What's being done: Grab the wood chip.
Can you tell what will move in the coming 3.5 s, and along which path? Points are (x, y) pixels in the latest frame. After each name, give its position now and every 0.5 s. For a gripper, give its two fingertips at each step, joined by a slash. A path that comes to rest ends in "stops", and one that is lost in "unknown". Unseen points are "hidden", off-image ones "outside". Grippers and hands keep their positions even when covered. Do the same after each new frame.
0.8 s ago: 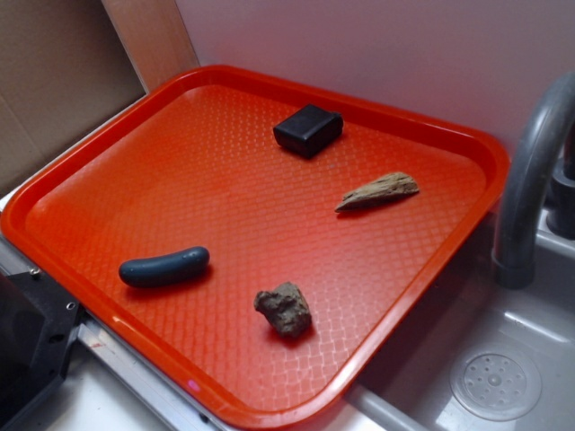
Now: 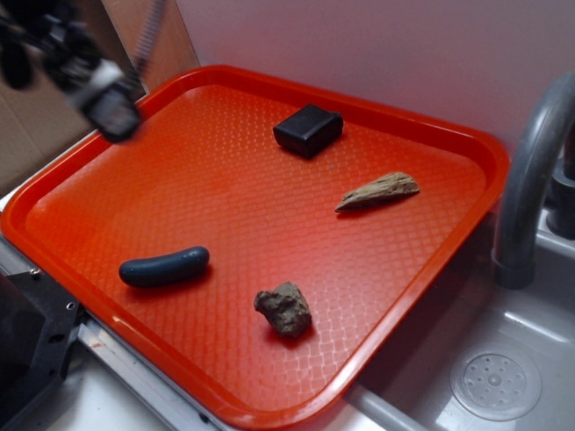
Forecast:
wood chip: (381, 191) (381, 191) (381, 191) (381, 191) (382, 192) (378, 202) (323, 199) (198, 87)
robot's right gripper: (57, 53)/(89, 85) (223, 118)/(231, 188) (289, 146)/(313, 211) (331, 135)/(358, 186) (371, 180)/(398, 230) (388, 186)/(408, 220) (349, 189)/(365, 213) (198, 65)/(219, 75)

